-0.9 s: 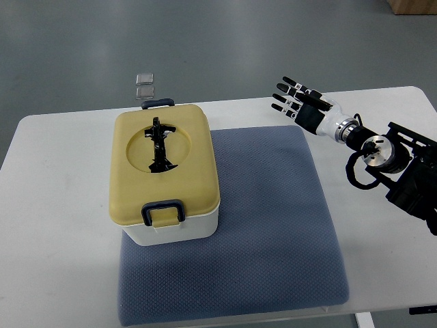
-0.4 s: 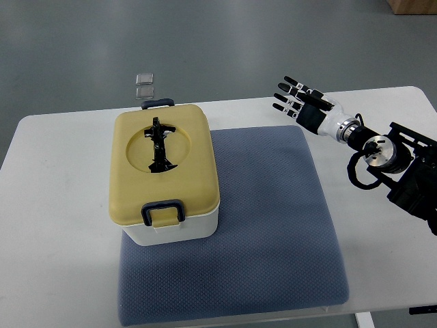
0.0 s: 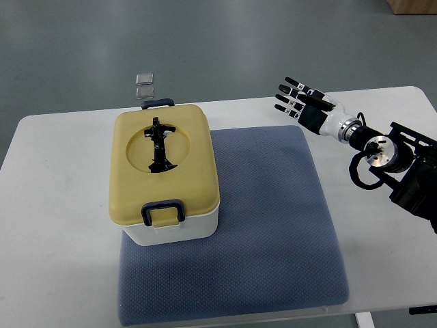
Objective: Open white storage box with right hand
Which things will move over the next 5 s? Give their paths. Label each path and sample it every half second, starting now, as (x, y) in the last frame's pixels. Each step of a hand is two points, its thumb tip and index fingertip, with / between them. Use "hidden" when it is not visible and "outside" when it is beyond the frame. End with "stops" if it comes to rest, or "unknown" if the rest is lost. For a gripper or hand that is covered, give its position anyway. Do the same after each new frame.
yellow box lid with black handle: (164, 164) (164, 164) (164, 164) (164, 164) (164, 164) (164, 159) (167, 133) (170, 108) (199, 98) (269, 110) (274, 141)
white and black robot hand: (299, 96)/(286, 79) (296, 89)/(284, 61) (252, 86)/(229, 31) (219, 111)/(166, 70) (187, 132)/(121, 117) (188, 137)/(126, 132) (190, 108)/(146, 105) (192, 78)/(166, 79) (221, 68)/(206, 71) (288, 89)/(275, 93) (283, 111)/(266, 96)

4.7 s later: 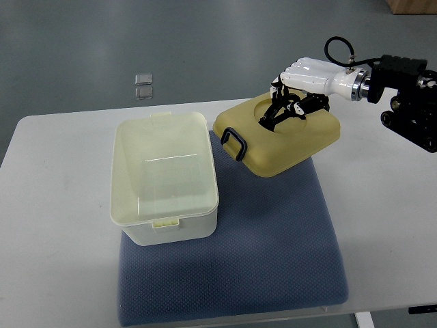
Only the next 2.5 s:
yellow box lid with black handle: (277, 133) (273, 146) (269, 160) (268, 165) stops
white and black robot hand: (290, 109)/(278, 106) (279, 112)/(257, 90) (268, 116)/(237, 73) (254, 67)/(245, 13) (292, 66)/(272, 47) (285, 77)/(265, 59)

